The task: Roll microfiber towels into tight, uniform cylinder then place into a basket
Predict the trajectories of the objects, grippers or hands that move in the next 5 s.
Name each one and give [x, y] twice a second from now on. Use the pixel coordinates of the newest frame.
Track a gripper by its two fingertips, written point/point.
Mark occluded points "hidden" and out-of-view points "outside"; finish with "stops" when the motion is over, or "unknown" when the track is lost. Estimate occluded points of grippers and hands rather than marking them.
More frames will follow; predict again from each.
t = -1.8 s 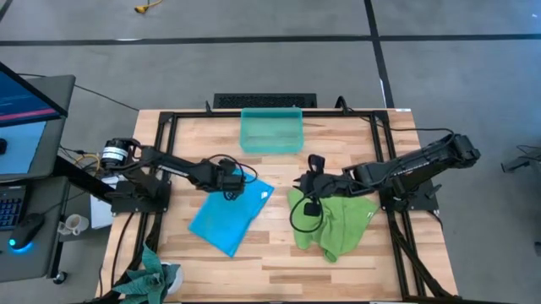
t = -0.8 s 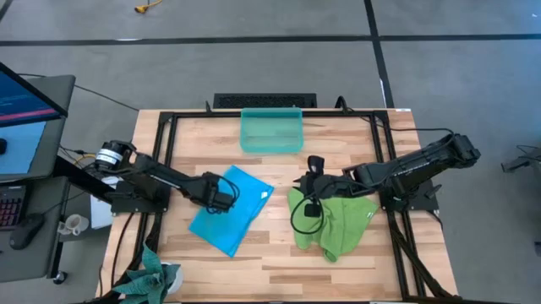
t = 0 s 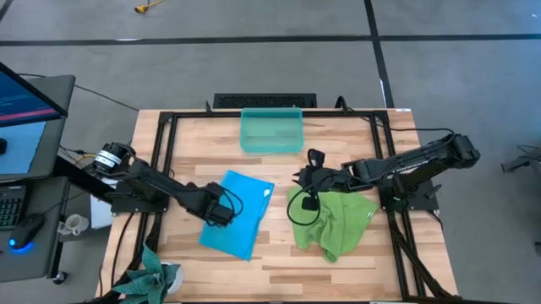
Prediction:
blue microfiber towel: [238, 215] [238, 215] [238, 215] [240, 215] [245, 217] [246, 217] [246, 217] [246, 217] [251, 208] [255, 203] [255, 203]
robot's left gripper: [208, 202]/[211, 204] [240, 213]/[241, 217] [244, 212]/[246, 215] [247, 217]/[249, 220] [258, 216]/[260, 219] [245, 206]/[247, 209] [237, 199]/[239, 203] stops
robot's right gripper: [293, 181]/[294, 175] [293, 181]/[294, 175] [293, 181]/[293, 175] [293, 181]/[294, 175] [293, 181]/[294, 175] [281, 189]/[281, 184] [270, 195]/[270, 190] [265, 205]/[265, 200] [271, 194]/[271, 189] [274, 187]/[274, 183] [281, 196]/[281, 191]

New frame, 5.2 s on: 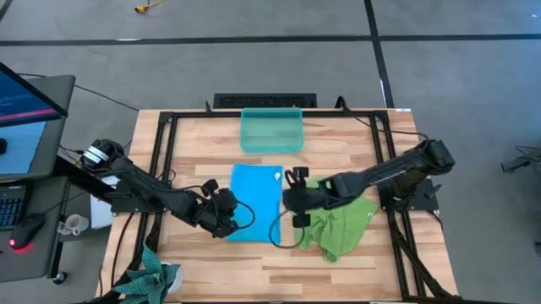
blue microfiber towel: [255, 203] [255, 203] [255, 203] [255, 203] [255, 203] [255, 203] [255, 203] [255, 201] [256, 202] [258, 207] [256, 216]
robot's left gripper: [235, 201]/[238, 206] [235, 209]/[237, 217] [235, 237]/[235, 246] [236, 245]/[234, 254] [233, 246]/[231, 255] [234, 240]/[232, 248] [233, 233]/[232, 241] [232, 230]/[232, 238] [233, 235]/[233, 236] [234, 242]/[234, 242] [229, 251]/[229, 251]
robot's right gripper: [285, 198]/[285, 192] [310, 215]/[310, 209] [298, 228]/[299, 222] [291, 222]/[291, 216] [285, 235]/[283, 222] [274, 249]/[270, 236] [274, 248]/[270, 235] [275, 243]/[271, 231] [274, 233]/[274, 233] [277, 243]/[276, 243] [275, 252]/[275, 251]

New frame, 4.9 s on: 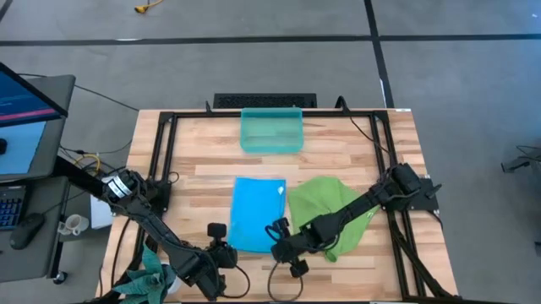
robot's left gripper: [231, 248]/[231, 248] [220, 249]/[220, 249] [224, 228]/[224, 228] [224, 207]/[224, 207] [225, 205]/[225, 205] [224, 206]/[225, 209] [216, 208]/[218, 213] [235, 216]/[237, 222] [238, 206]/[239, 211] [239, 208]/[240, 213] [236, 209]/[237, 215]
robot's right gripper: [276, 251]/[275, 251] [272, 256]/[272, 255] [273, 227]/[273, 226] [274, 208]/[274, 207] [273, 199]/[273, 199] [273, 199]/[273, 199] [271, 201]/[271, 200] [270, 201]/[270, 199] [269, 199]/[270, 192] [285, 199]/[285, 190] [307, 189]/[307, 183]

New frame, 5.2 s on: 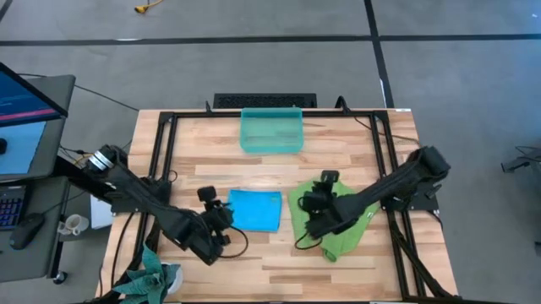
blue microfiber towel: [254, 211] [254, 211] [254, 211] [252, 210] [246, 203] stops
robot's left gripper: [231, 201]/[233, 207] [238, 195]/[240, 201] [244, 204]/[245, 209] [237, 197]/[239, 201] [235, 180]/[238, 184] [249, 193]/[250, 198] [260, 206]/[261, 211] [261, 219]/[260, 225] [251, 218]/[250, 224] [244, 221]/[244, 227] [244, 223]/[244, 228]
robot's right gripper: [313, 186]/[315, 181] [300, 192]/[301, 186] [284, 214]/[284, 208] [281, 214]/[281, 208] [283, 214]/[283, 208] [284, 214]/[284, 208] [285, 214]/[284, 208] [285, 213]/[285, 208] [278, 213]/[277, 207] [269, 220]/[267, 214] [261, 218]/[260, 212]

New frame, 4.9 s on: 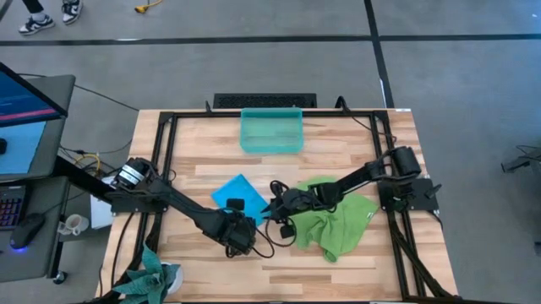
blue microfiber towel: [243, 203] [243, 203] [243, 203] [243, 203] [244, 200] [249, 201] [257, 205] stops
robot's left gripper: [244, 222]/[244, 228] [244, 223]/[244, 229] [244, 224]/[243, 230] [245, 228]/[245, 234] [240, 226]/[240, 231] [233, 221]/[233, 227] [234, 222]/[235, 228] [232, 222]/[232, 228] [242, 232]/[242, 238] stops
robot's right gripper: [262, 219]/[260, 213] [262, 215]/[261, 209] [266, 213]/[265, 207] [266, 211]/[265, 205] [267, 212]/[267, 207] [269, 223]/[270, 218] [271, 225]/[271, 220] [279, 223]/[279, 217] [290, 232]/[289, 226] [282, 233]/[281, 227] [280, 231]/[279, 223]

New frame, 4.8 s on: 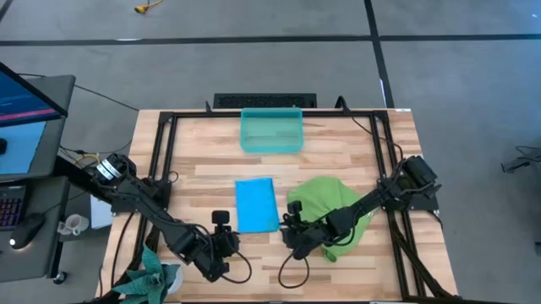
blue microfiber towel: [257, 205] [257, 205] [257, 205] [257, 205] [257, 205] [259, 206] [256, 212] [255, 221] [255, 220] stops
robot's left gripper: [240, 234]/[240, 240] [241, 232]/[241, 243] [242, 229]/[242, 238] [243, 226]/[242, 235] [241, 219]/[241, 228] [240, 224]/[240, 228] [240, 243]/[240, 244] [239, 250]/[239, 251] [237, 244]/[237, 245] [233, 232]/[234, 232] [237, 224]/[237, 225]
robot's right gripper: [280, 230]/[279, 224] [279, 233]/[277, 224] [276, 235]/[273, 224] [274, 230]/[272, 219] [275, 231]/[273, 220] [274, 226]/[273, 224] [275, 235]/[275, 234] [277, 243]/[277, 243] [273, 239]/[273, 238] [271, 232]/[271, 231] [273, 221]/[273, 220]

